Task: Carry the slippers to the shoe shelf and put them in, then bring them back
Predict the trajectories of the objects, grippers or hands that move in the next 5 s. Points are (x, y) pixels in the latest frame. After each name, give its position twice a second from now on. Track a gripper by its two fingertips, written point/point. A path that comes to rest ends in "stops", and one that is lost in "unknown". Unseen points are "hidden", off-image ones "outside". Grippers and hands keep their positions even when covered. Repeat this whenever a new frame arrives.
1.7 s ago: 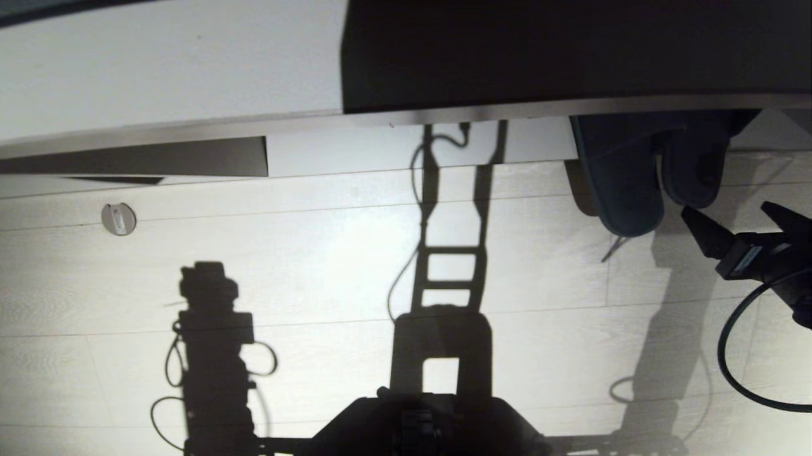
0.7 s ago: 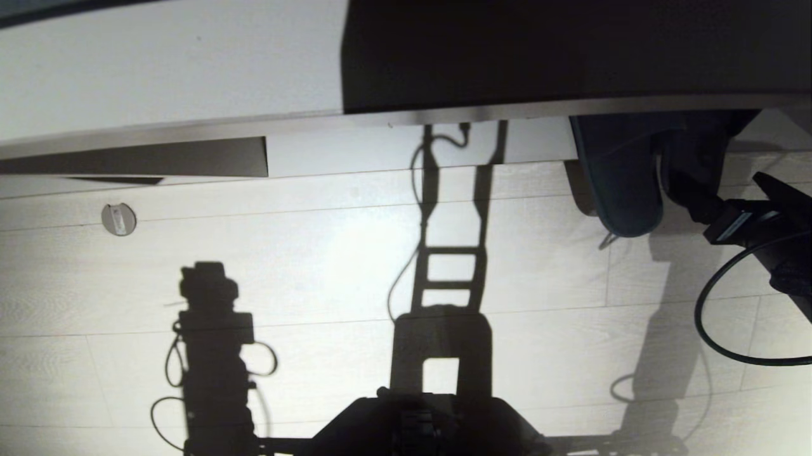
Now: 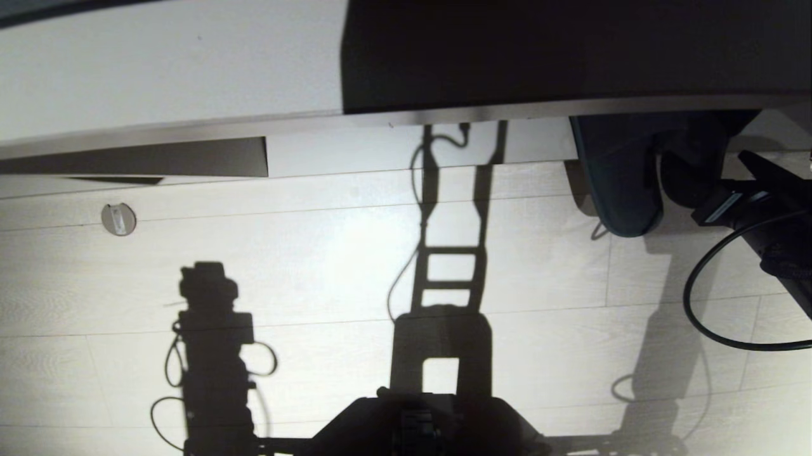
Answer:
grey-blue slipper: (617, 152) (617, 152) (617, 152) (618, 145) (622, 128) (622, 116) (620, 111) (616, 110) (615, 107) (616, 103) (619, 100)
grey-blue slipper: (694, 137) (694, 137) (694, 137) (694, 131) (694, 115) (693, 104) (691, 99) (687, 95) stops
robot's right gripper: (672, 154)/(749, 155) (656, 149)/(730, 149) (647, 135)/(719, 135) (642, 116)/(714, 115) (638, 97)/(710, 97) (636, 84)/(707, 84) (643, 77)/(716, 78) (654, 53)/(729, 57) (650, 39)/(725, 44) (642, 34)/(715, 39) (643, 25)/(716, 30)

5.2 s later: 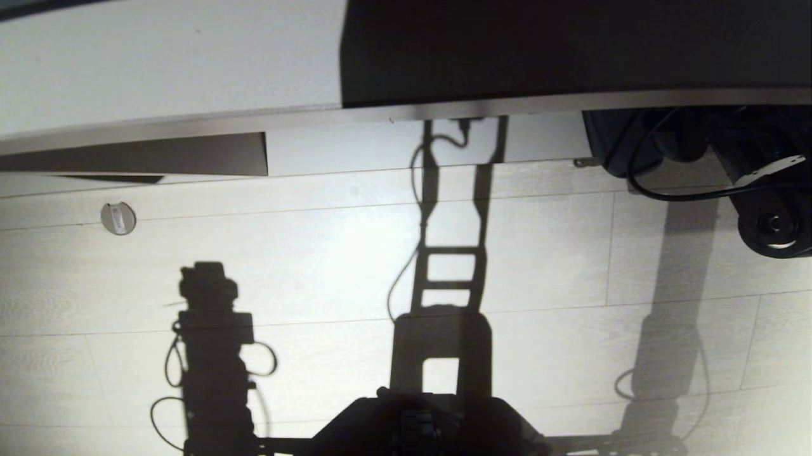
grey-blue slipper: (620, 99) (628, 98) (631, 97) (632, 96) (651, 108) (706, 138) (733, 200) (761, 285) (789, 370) (766, 431) (766, 450)
grey-blue slipper: (684, 90) (689, 90) (693, 90) (696, 90) (717, 101) (779, 133) (806, 190) hidden hidden (807, 423) (809, 423)
robot's right gripper: (644, 24)/(717, 29) (658, 23)/(711, 27) (684, 25)/(687, 25) (686, 25)/(688, 25) (702, 39)/(704, 39) (761, 56)/(764, 57) (773, 130)/(776, 130) (791, 238)/(793, 238) outside outside outside

